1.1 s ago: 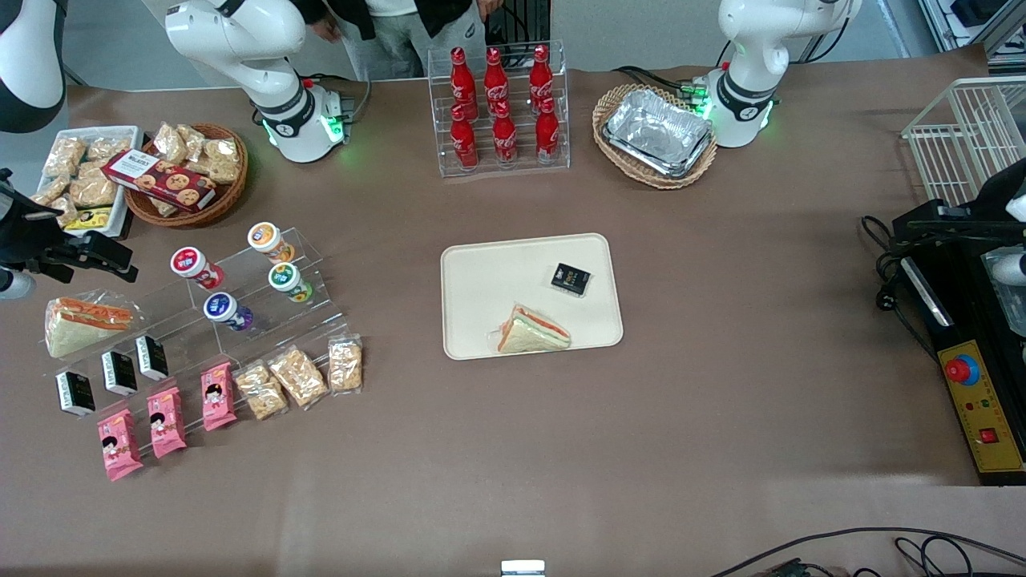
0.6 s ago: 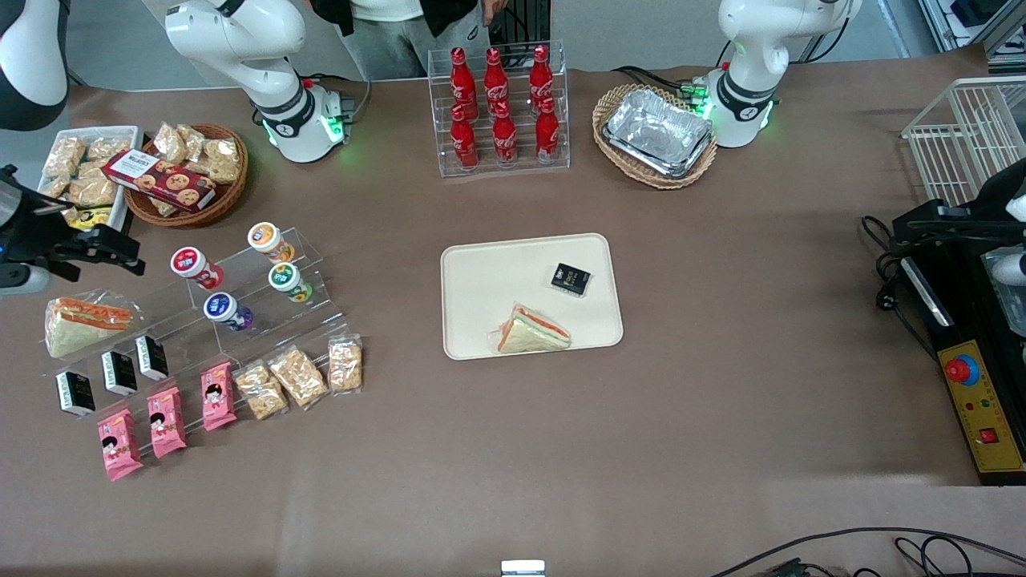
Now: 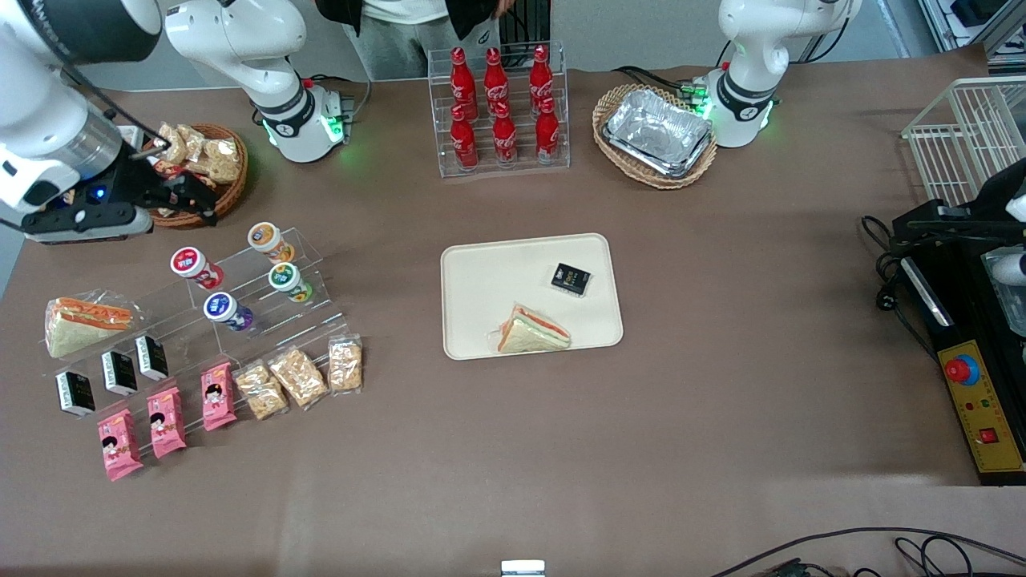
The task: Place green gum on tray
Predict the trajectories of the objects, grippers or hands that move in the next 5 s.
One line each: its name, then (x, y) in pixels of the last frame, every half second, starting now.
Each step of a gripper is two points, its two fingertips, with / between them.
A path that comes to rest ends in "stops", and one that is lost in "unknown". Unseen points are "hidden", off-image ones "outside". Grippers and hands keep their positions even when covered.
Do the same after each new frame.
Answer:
green gum bottle: (290, 282) (290, 282) (290, 282) (290, 282) (290, 282) (289, 283) (271, 268) (259, 227) (377, 231) (446, 261) hidden
gripper: (155, 228)/(213, 221) (176, 231)/(230, 224) (225, 275)/(273, 269) (256, 287)/(300, 281) (268, 285)/(301, 280) (272, 285)/(299, 281) (247, 267)/(276, 263) (219, 222)/(252, 217) (369, 206)/(401, 207) (445, 269)/(473, 270) (472, 267)/(498, 267)

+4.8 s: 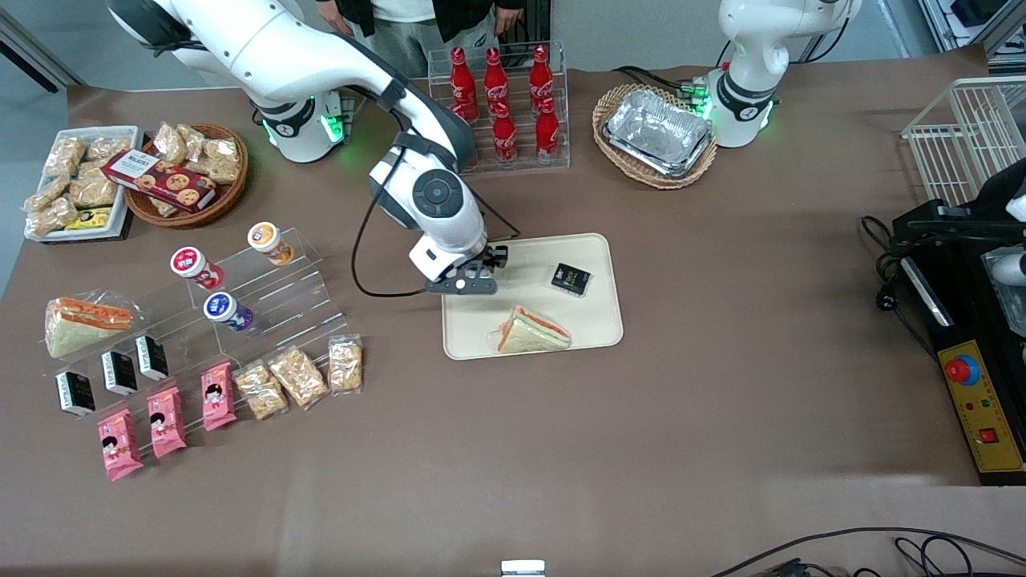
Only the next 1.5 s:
gripper: (467, 269)/(494, 269) (474, 268)/(500, 268) (460, 276)/(502, 277) (346, 271)/(400, 274)

